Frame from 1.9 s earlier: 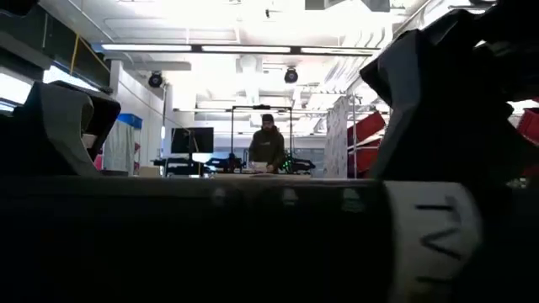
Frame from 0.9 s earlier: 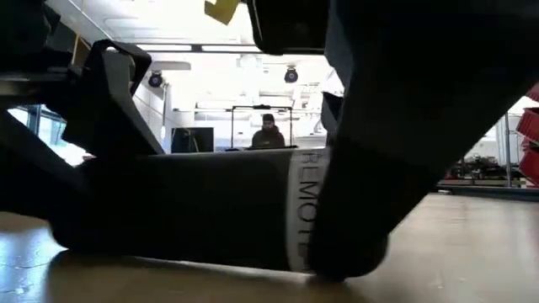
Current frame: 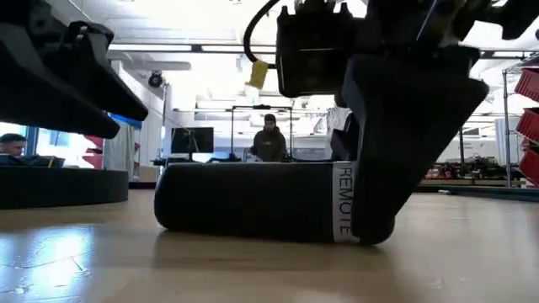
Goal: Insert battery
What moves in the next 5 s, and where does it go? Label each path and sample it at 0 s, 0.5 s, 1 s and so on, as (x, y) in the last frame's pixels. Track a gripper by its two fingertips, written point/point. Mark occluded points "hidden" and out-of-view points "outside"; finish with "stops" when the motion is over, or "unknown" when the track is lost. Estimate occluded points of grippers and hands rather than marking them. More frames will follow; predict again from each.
black remote control: (275, 203) (262, 208) (250, 214) (250, 214) (250, 214) (255, 214) (260, 214) (260, 214) (259, 213) (258, 213) (253, 211)
black battery cover: (214, 199) (210, 202) (206, 205) (206, 205) (206, 205) (205, 205) (204, 205) (205, 205) (203, 204) (202, 204) (199, 201)
left gripper: (117, 130)/(147, 114) (141, 123)/(168, 112) (164, 115)/(190, 110) (221, 157)/(234, 150) (259, 189)/(263, 181) (243, 193)/(249, 183) (247, 188)/(252, 179) (262, 197)/(265, 189) (259, 214)/(262, 200) (259, 224)/(259, 206) (258, 223)/(256, 207)
right gripper: (369, 242)/(345, 202) (344, 224)/(326, 195) (320, 206)/(307, 189) (292, 207)/(276, 191) (285, 209)/(263, 194) (303, 211)/(273, 194) (297, 214)/(278, 190) (281, 227)/(281, 199) (274, 226)/(278, 202) (271, 223)/(275, 202) (266, 221)/(272, 201)

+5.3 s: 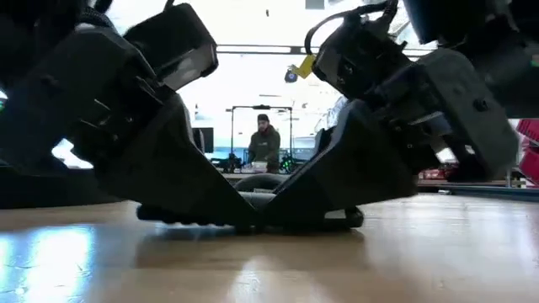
black battery cover: (196, 199) (192, 197) (195, 203) (197, 204) (197, 204) (197, 204) (197, 204) (197, 204) (193, 204) (185, 204) (179, 198)
left gripper: (256, 223)/(253, 207) (250, 221)/(248, 205) (248, 217)/(249, 202) (252, 205)/(257, 195) (254, 214)/(259, 198) (254, 210)/(259, 196) (254, 211)/(259, 197) (255, 211)/(259, 199) (240, 204)/(245, 192) (214, 192)/(221, 180) (172, 193)/(181, 184)

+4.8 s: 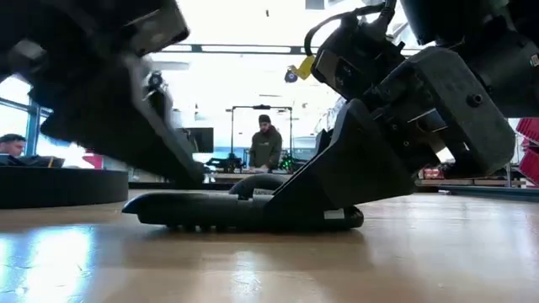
black remote control: (250, 213) (250, 213) (250, 213) (252, 213) (259, 214) stops
black battery cover: (181, 204) (172, 182) (125, 179) (60, 216) stops
left gripper: (198, 185)/(207, 173) (141, 211)/(156, 199) (104, 225)/(141, 213) (20, 179)/(32, 154) (96, 74)/(106, 63) (184, 43)/(197, 27) (238, 80)/(255, 74) (252, 85)/(268, 80) (254, 88)/(269, 84) (250, 93)/(266, 88) (249, 94)/(265, 89)
right gripper: (265, 217)/(270, 200) (265, 217)/(270, 200) (265, 217)/(270, 200) (270, 216)/(274, 199) (292, 213)/(293, 192) (299, 96)/(303, 75) (355, 126)/(336, 126) (368, 170)/(343, 168) (367, 185)/(337, 183) (364, 189)/(337, 188) (362, 191)/(342, 190)

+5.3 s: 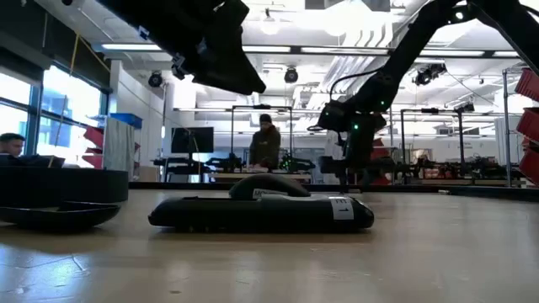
black remote control: (261, 214) (261, 214) (261, 214) (261, 214) (261, 214) (261, 214) (272, 217) (281, 219) stops
black battery cover: (57, 216) (57, 216) (57, 216) (57, 216) (57, 216) (57, 216) (75, 213) (89, 211) stops
small cylindrical battery: (353, 191) (355, 190) (338, 172) (314, 155) (264, 148) (269, 144) (262, 151) (259, 159) (260, 169) (252, 178) (255, 198)
left gripper: (249, 94)/(265, 89) (248, 90)/(263, 86) (222, 68)/(233, 56) (178, 59)/(185, 43) (59, 109)/(68, 101) (59, 242)/(120, 223) (150, 226)/(181, 213) (216, 205)/(224, 197) (197, 158)/(206, 150) (203, 113)/(209, 107) (212, 115)/(218, 109)
right gripper: (360, 191)/(345, 190) (364, 190)/(347, 189) (348, 172)/(325, 170) (326, 158)/(296, 150) (280, 155)/(237, 128) (284, 153)/(239, 125) (274, 157)/(231, 132) (266, 161)/(232, 141) (264, 168)/(249, 155) (254, 176)/(242, 171) (253, 194)/(232, 195)

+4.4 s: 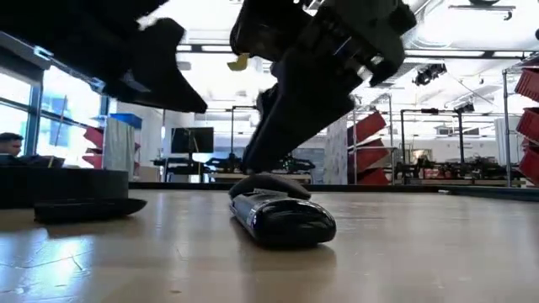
small cylindrical battery: (252, 174) (255, 194) (255, 198) (259, 194) stops
left gripper: (201, 113)/(207, 107) (210, 115)/(216, 109) (212, 115)/(218, 109) (212, 115)/(218, 109) (218, 119)/(224, 113) (224, 120)/(229, 114) (226, 117)/(233, 111) (229, 120)/(237, 111) (226, 155)/(235, 144) (222, 197)/(230, 186) (226, 213)/(234, 203)
right gripper: (254, 173)/(243, 167) (254, 190)/(234, 190) (254, 194)/(232, 195) (248, 171)/(235, 168) (260, 167)/(246, 161) (273, 173)/(254, 167) (277, 171)/(255, 165) (270, 182)/(255, 172) (269, 186)/(255, 176) (269, 188)/(256, 178) (268, 191)/(255, 181)

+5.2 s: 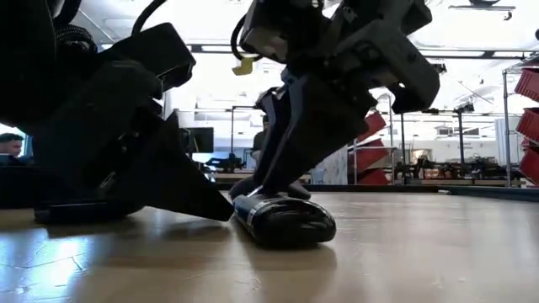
left gripper: (227, 220)/(235, 210) (229, 219)/(236, 209) (230, 218)/(237, 208) (234, 216)/(241, 208) (241, 214)/(246, 208) (239, 202)/(243, 194) (207, 151)/(211, 137) (191, 142)/(198, 134) (206, 143)/(213, 138) (241, 151)/(247, 146) (243, 152)/(249, 147)
right gripper: (268, 192)/(255, 182) (260, 189)/(250, 180) (253, 188)/(244, 182) (249, 194)/(241, 188) (246, 192)/(239, 187) (254, 173)/(247, 168) (306, 143)/(302, 139) (366, 155)/(361, 150) (408, 168)/(403, 163) (438, 182)/(432, 178) (442, 186)/(434, 182)

